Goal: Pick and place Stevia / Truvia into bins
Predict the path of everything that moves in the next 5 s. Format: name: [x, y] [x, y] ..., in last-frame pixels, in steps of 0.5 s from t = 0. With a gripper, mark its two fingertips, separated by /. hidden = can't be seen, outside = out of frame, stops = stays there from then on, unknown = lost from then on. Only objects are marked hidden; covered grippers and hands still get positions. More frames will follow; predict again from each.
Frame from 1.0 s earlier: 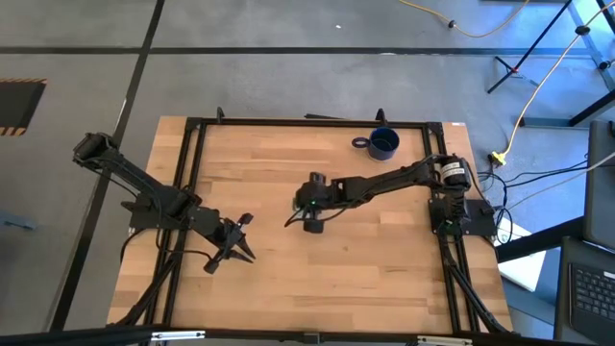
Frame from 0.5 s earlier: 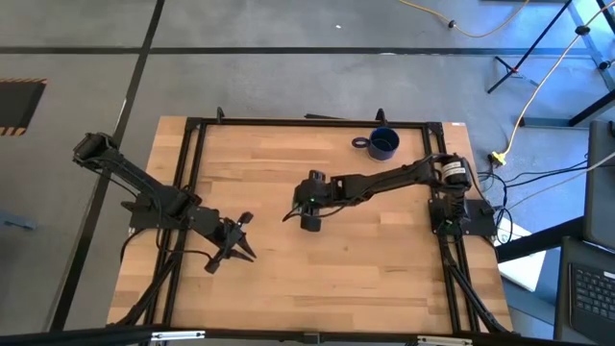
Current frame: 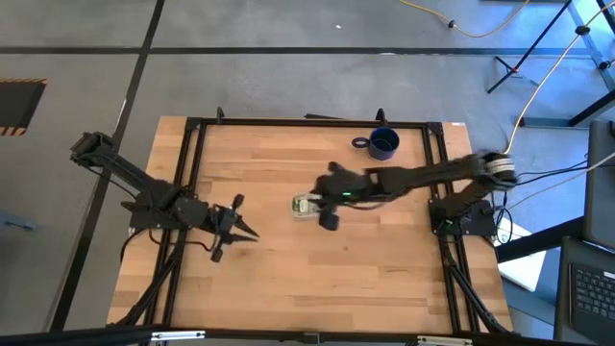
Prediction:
robot's left gripper: [259, 237]/[258, 241] [252, 196]/[252, 200] [243, 184]/[243, 186] [238, 179]/[238, 182] [242, 181]/[242, 184] [240, 175]/[241, 178] [232, 159]/[233, 161] stops
robot's right gripper: [308, 201]/[310, 194] [356, 187]/[357, 180] [376, 187]/[377, 181] [386, 184]/[386, 178] [387, 184]/[388, 178] [386, 185]/[387, 178] [400, 156]/[405, 151] stops

